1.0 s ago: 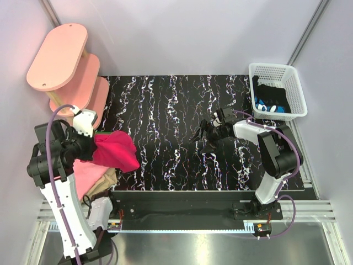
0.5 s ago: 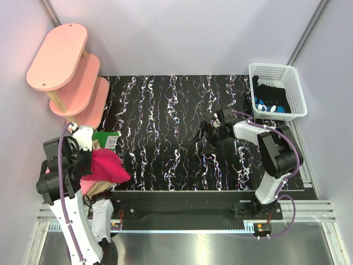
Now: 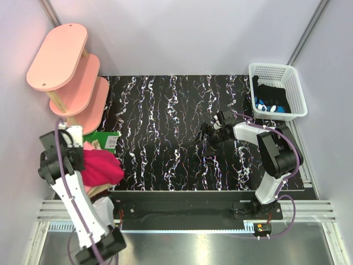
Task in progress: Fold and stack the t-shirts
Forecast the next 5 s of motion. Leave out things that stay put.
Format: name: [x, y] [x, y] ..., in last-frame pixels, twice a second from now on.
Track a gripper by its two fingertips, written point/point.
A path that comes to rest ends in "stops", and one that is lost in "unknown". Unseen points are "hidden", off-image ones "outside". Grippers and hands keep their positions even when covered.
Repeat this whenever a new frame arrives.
red t-shirt: [100, 168] [71, 167] [69, 166] [68, 168] [64, 170] stops
robot's left gripper: [77, 167]/[78, 167] [41, 174]/[42, 174] [52, 173]/[53, 173] [42, 161]/[65, 159] [69, 159]/[88, 163] [81, 174]/[95, 177] [79, 133]/[96, 145] [81, 153]/[95, 160] [65, 155]/[77, 158] [69, 158]/[79, 160] [70, 157]/[80, 158]

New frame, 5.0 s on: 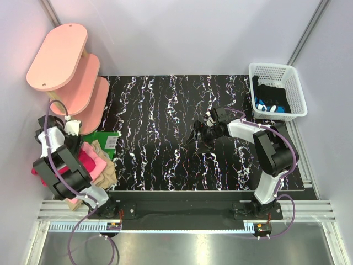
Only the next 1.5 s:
robot's left gripper: [70, 157]/[80, 158] [77, 155]/[87, 158] [86, 167]/[95, 170] [89, 141]/[98, 145]
robot's right gripper: [185, 145]/[196, 153] [185, 145]/[196, 153] [185, 145]/[196, 153] [184, 137]/[197, 145]

